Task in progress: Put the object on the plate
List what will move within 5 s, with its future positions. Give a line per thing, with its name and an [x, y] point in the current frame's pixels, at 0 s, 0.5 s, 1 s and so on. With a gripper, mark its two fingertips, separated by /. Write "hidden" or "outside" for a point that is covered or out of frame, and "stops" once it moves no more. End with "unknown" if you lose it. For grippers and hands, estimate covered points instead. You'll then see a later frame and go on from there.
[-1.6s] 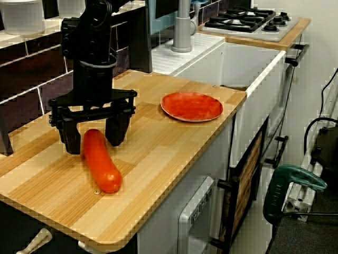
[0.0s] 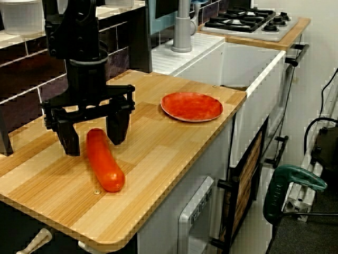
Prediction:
red sausage: [104, 161] [105, 162] [106, 162] [95, 138] [118, 103] [146, 89] [172, 88] [199, 87] [199, 93] [193, 101] [190, 105]
black robot gripper: [74, 155]/[116, 143] [79, 159]/[115, 149] [85, 163]/[114, 155] [75, 142]/[102, 134] [98, 106]/[126, 100] [128, 91]/[155, 88] [155, 89]/[180, 88] [183, 87]/[206, 88] [184, 91]/[209, 93] [180, 96]/[207, 98] [175, 99]/[205, 101]

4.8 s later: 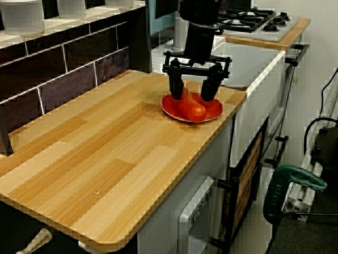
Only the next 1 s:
black robot gripper: [177, 99]/[206, 101] [172, 99]/[203, 101] [168, 99]/[201, 101]

